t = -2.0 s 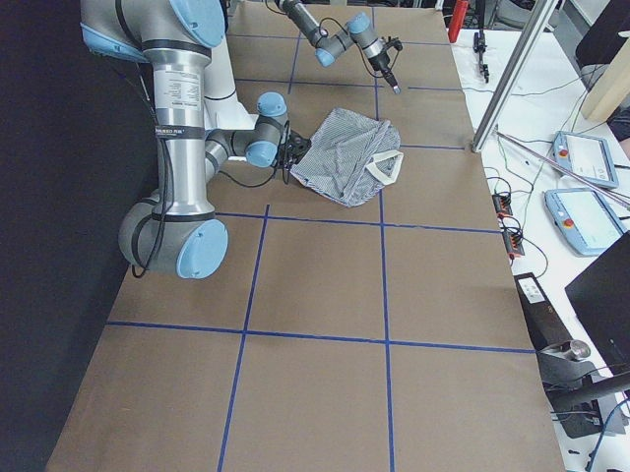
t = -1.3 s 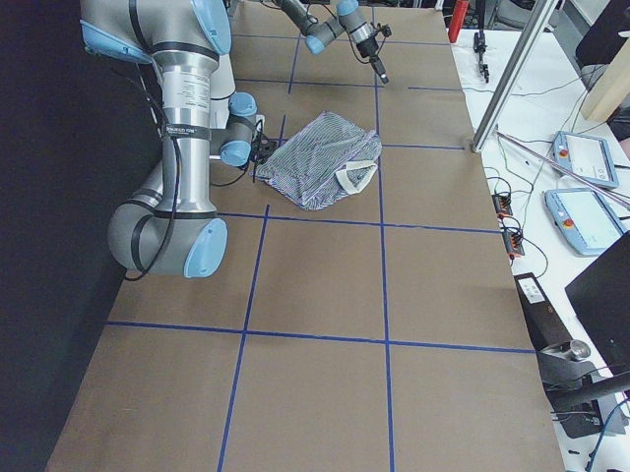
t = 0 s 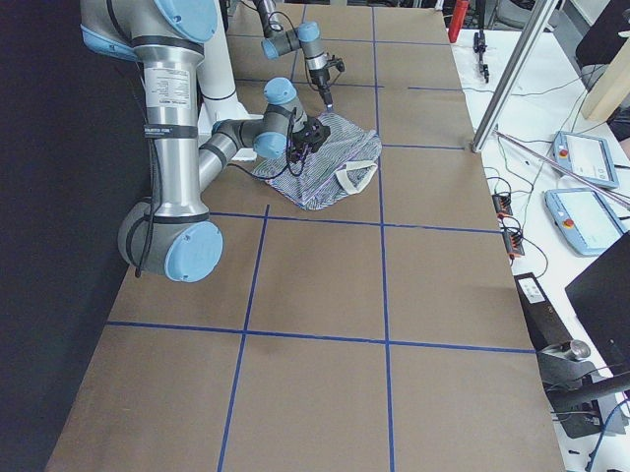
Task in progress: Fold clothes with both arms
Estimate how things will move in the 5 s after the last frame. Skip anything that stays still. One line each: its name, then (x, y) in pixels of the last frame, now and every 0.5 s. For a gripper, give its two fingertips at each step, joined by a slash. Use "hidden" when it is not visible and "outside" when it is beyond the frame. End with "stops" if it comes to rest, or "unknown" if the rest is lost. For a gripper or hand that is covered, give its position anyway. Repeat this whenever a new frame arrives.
striped shirt with white collar: (322, 160) (322, 160) (322, 160) (323, 159) (334, 150) (347, 141) (358, 135) stops
robot's left gripper: (328, 109)/(331, 113) (327, 110)/(330, 115) (327, 111)/(330, 116) (329, 112)/(329, 113) (341, 104)/(341, 104) (383, 99)/(383, 99) (410, 104)/(410, 104) (416, 98)/(418, 100) (405, 82)/(408, 87) (401, 78)/(403, 82) (400, 77)/(402, 81)
robot's right gripper: (319, 143)/(304, 162) (319, 144)/(304, 164) (319, 144)/(304, 164) (320, 146)/(305, 165) (322, 143)/(307, 163) (323, 142)/(308, 161) (326, 141)/(311, 160) (330, 132)/(315, 152) (329, 121)/(316, 138) (314, 125)/(307, 141) (309, 131)/(307, 145)

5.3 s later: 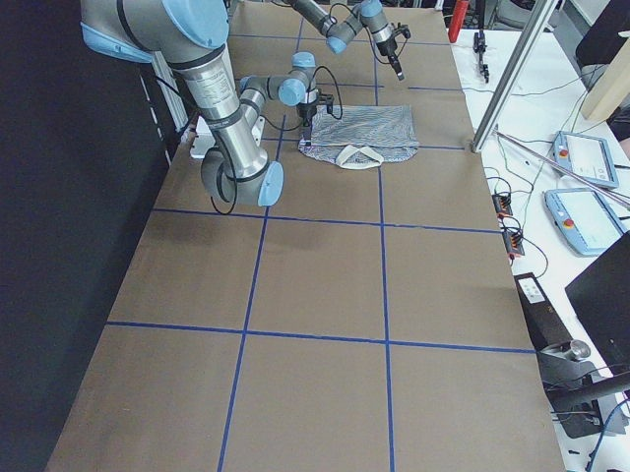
robot's right gripper: (309, 133)/(308, 146) (309, 138)/(308, 150) (307, 145)/(307, 157) (304, 155)/(305, 167) (310, 143)/(312, 155) (319, 134)/(321, 147) (323, 136)/(325, 149) (325, 141)/(328, 153) (329, 151)/(332, 163) (333, 156)/(337, 169) (341, 140)/(346, 152)

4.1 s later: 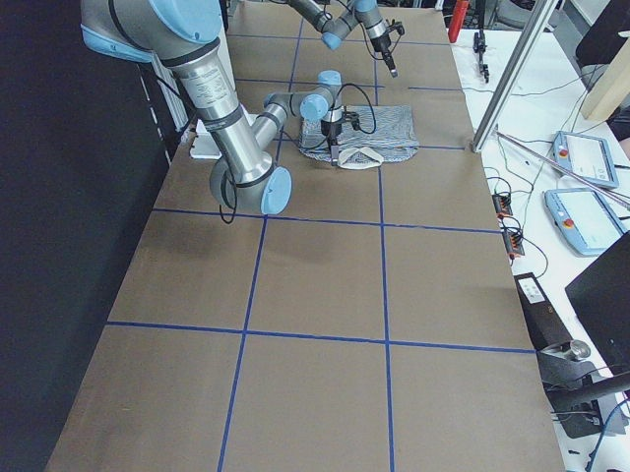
robot's right gripper: (331, 154)/(334, 166) (334, 153)/(339, 166) (344, 137)/(348, 149) (350, 137)/(353, 149) (351, 143)/(355, 155) (360, 159)/(366, 172) (371, 158)/(377, 172) (360, 145)/(361, 160) (331, 137)/(323, 152) (322, 145)/(311, 156) (317, 150)/(306, 160)

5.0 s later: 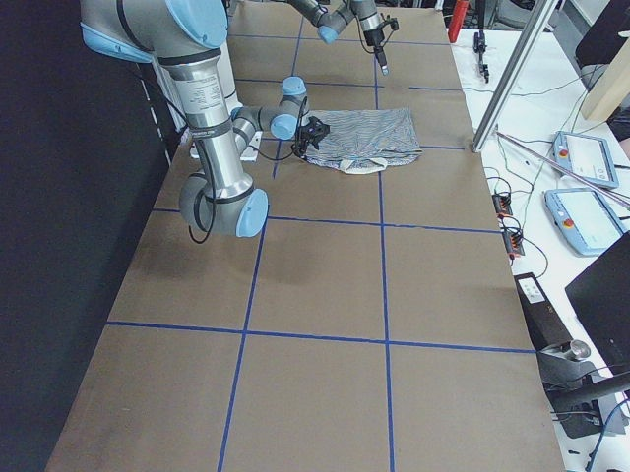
robot's left gripper: (384, 73)/(386, 76) (383, 72)/(384, 75) (382, 71)/(384, 74) (382, 71)/(384, 73) (358, 79)/(360, 80) (321, 100)/(324, 102) (308, 107)/(311, 110) (303, 110)/(306, 114) stops

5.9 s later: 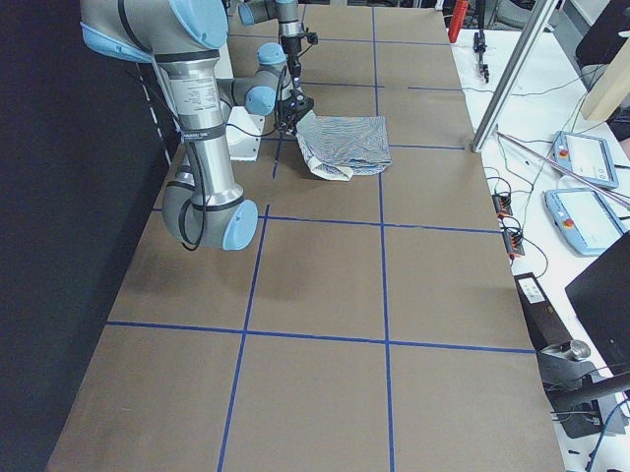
striped shirt with white collar: (342, 144) (350, 145) (357, 146) stops
robot's left gripper: (299, 89)/(299, 89) (342, 87)/(342, 87) (365, 96)/(365, 96) (391, 106)/(392, 108) (389, 98)/(391, 100) (378, 91)/(379, 91) stops
robot's right gripper: (296, 134)/(296, 134) (338, 133)/(338, 134) (374, 145)/(372, 147) (405, 151)/(394, 162) (405, 142)/(391, 157) (384, 136)/(370, 149) (371, 142)/(355, 152) (365, 147)/(350, 157) (369, 149)/(354, 158) (370, 151)/(356, 159) (369, 153)/(359, 159)

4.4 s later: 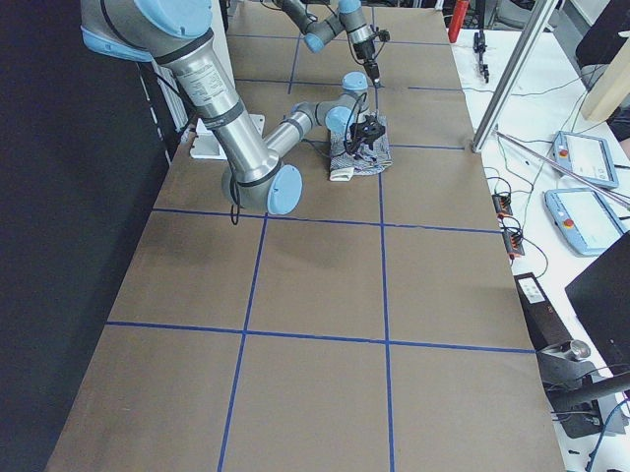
robot's left gripper: (377, 89)/(379, 90) (376, 89)/(378, 90) (376, 88)/(378, 90) (376, 88)/(378, 89) (376, 89)/(378, 90) (372, 96)/(373, 97) (358, 121)/(358, 121) (359, 133)/(359, 133) (365, 135)/(365, 135) (393, 131)/(393, 131) (414, 123)/(414, 123)
robot's right gripper: (370, 150)/(356, 159) (370, 153)/(359, 160) (370, 153)/(369, 153) (382, 153)/(381, 154) (392, 159)/(391, 159) (409, 155)/(396, 165) (424, 160)/(409, 176) (415, 164)/(401, 180) (413, 165)/(399, 182) (411, 168)/(397, 184) (411, 170)/(397, 187)

